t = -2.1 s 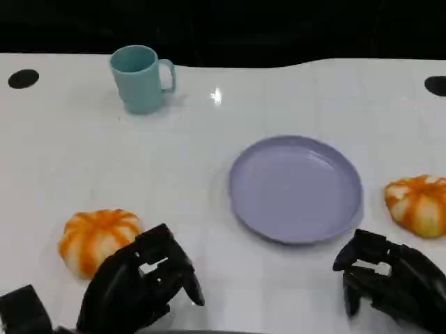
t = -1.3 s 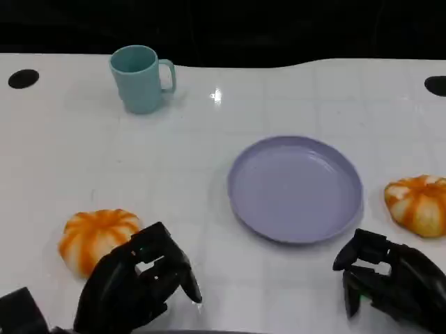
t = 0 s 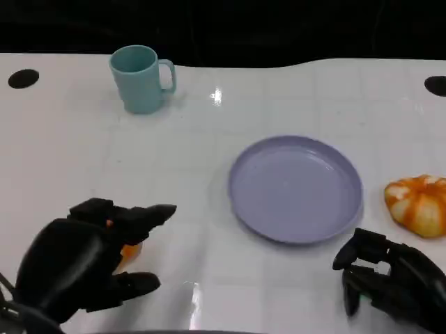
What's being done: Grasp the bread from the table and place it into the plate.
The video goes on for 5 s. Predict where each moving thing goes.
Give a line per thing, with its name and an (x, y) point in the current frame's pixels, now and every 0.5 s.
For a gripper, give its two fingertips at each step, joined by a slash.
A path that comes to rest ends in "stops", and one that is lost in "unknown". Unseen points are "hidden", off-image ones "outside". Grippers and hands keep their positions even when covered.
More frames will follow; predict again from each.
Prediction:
orange striped bread roll: (100, 244) (100, 244) (100, 244) (100, 244) (101, 241) (96, 239) (104, 228) (127, 208) (164, 183) (200, 167) (232, 157)
left gripper: (158, 282)/(175, 207) (139, 282)/(160, 207) (120, 283)/(145, 207) (107, 284)/(134, 209) (114, 272)/(136, 217) (117, 261)/(131, 228) (126, 249)/(137, 222) (148, 231)/(159, 204) (183, 215)/(194, 183) (216, 202)/(231, 166) (244, 194)/(262, 159)

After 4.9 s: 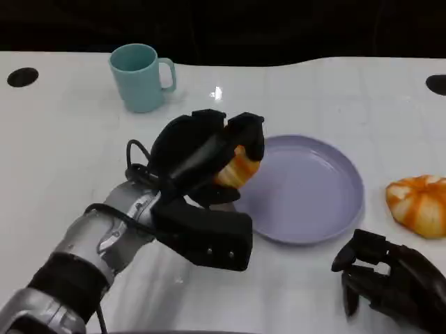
orange striped bread roll: (226, 158) (255, 155) (272, 161) (274, 173) (275, 183) stops
left gripper: (239, 195)/(256, 159) (266, 191)/(285, 158) (284, 192)/(309, 164) (289, 194)/(319, 148) (291, 196)/(324, 133) (280, 197)/(310, 129) (272, 207)/(292, 155) (249, 217)/(262, 194) (226, 236)/(233, 225) (214, 267)/(216, 246) (201, 299)/(199, 267)

